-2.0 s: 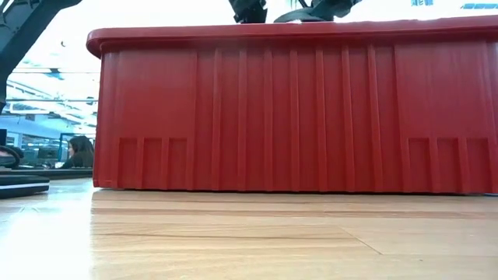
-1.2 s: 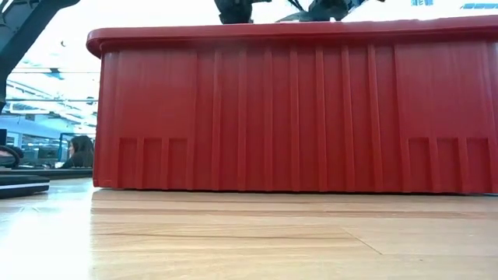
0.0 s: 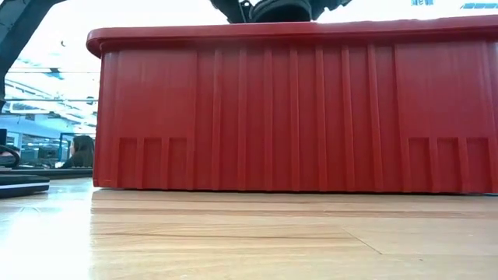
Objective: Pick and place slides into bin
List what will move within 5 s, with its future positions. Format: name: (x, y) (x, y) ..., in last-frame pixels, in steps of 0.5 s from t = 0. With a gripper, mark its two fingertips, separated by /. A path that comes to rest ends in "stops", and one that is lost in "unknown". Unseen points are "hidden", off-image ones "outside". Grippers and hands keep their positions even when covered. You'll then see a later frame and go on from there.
black slide sandal: (282, 18) (261, 21) (268, 33) (267, 21) (266, 9) (287, 0) (289, 0) (288, 5) (283, 10) (267, 10) (249, 9)
left gripper: (257, 48)/(269, 44) (241, 47)/(255, 42) (241, 45)/(255, 40) (232, 50)/(247, 46) (223, 54)/(238, 51) (221, 56)/(237, 53) (223, 56)/(239, 53) (230, 55)/(245, 51) (229, 54)/(244, 50) (228, 50)/(244, 46) (232, 45)/(247, 40)
right gripper: (272, 23)/(283, 31) (260, 28)/(271, 36) (261, 36)/(272, 44) (261, 25)/(272, 33) (260, 14)/(271, 22) (277, 0)/(288, 8) outside (275, 12)/(286, 20) (274, 16)/(284, 24) (264, 16)/(273, 25) (254, 11)/(260, 22)

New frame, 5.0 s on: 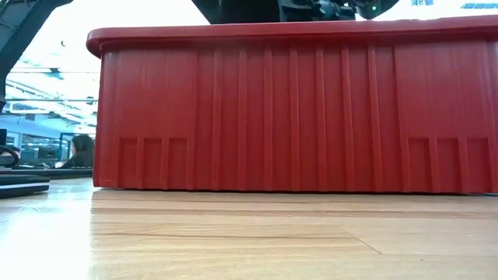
black slide sandal: (249, 9) (246, 16) (260, 10) (265, 9) (268, 9) (267, 9) (265, 9) (265, 9) (268, 9) (272, 10) (283, 13)
left gripper: (232, 45)/(247, 40) (229, 48)/(244, 44) (227, 48)/(243, 44) (235, 43)/(250, 39) (238, 42)/(253, 37) (238, 42)/(254, 37) (240, 42)/(255, 37) (246, 40)/(260, 35) (249, 40)/(263, 35) (251, 42)/(265, 38) (257, 47)/(271, 42)
right gripper: (254, 11)/(260, 22) (254, 16)/(260, 26) (264, 16)/(270, 26) (270, 8)/(276, 19) (273, 4)/(280, 15) (273, 3)/(279, 14) (272, 3)/(278, 14) (273, 3)/(279, 14) (275, 4)/(282, 15) (279, 7)/(285, 18) (286, 14)/(293, 25)

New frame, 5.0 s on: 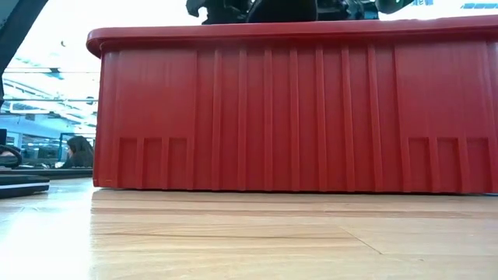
left gripper: (257, 47)/(271, 42) (258, 48)/(272, 44) (258, 48)/(272, 44) (260, 48)/(274, 44) (261, 48)/(275, 44) (261, 48)/(275, 44) (260, 49)/(274, 45) (259, 51)/(273, 46) (245, 51)/(261, 47) (229, 51)/(246, 47) (213, 33)/(216, 29)
right gripper: (286, 14)/(293, 25) (286, 14)/(293, 25) (282, 14)/(289, 25) (283, 14)/(289, 25) (285, 14)/(291, 25) (284, 15)/(295, 28) (286, 21)/(302, 34) (292, 31)/(311, 41) (297, 25)/(312, 29) (302, 14)/(310, 13) (310, 29)/(323, 33)

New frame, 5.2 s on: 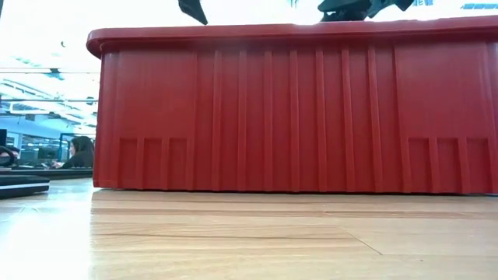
left gripper: (206, 24)/(202, 19) (203, 11)/(200, 8) (202, 8)/(199, 6) (202, 7)/(199, 5) (203, 5)/(200, 2) outside outside outside outside outside (204, 2)/(201, 0)
right gripper: (313, 37)/(330, 45) (319, 49)/(335, 55) (320, 55)/(335, 62) (323, 56)/(338, 62) (328, 53)/(344, 59) (337, 52)/(354, 56) (347, 52)/(365, 53) (327, 56)/(345, 56) (311, 65)/(328, 67) (305, 73)/(320, 76) (304, 81)/(319, 84)

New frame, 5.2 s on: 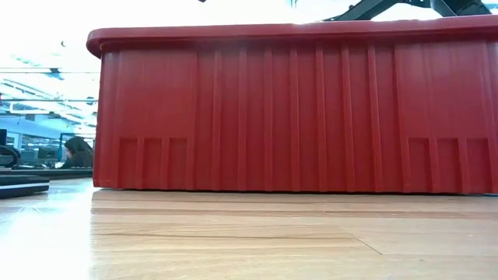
right gripper: (303, 84)/(319, 87) (304, 84)/(319, 87) (310, 72)/(326, 75) (321, 51)/(338, 53) outside outside outside outside outside outside outside

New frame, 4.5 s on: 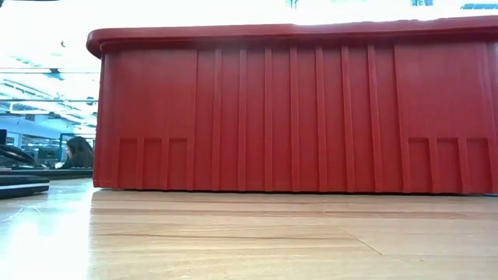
dark slide with patterned sole: hidden hidden hidden hidden hidden hidden (190, 0) (205, 0) (251, 0) (297, 0) (317, 1)

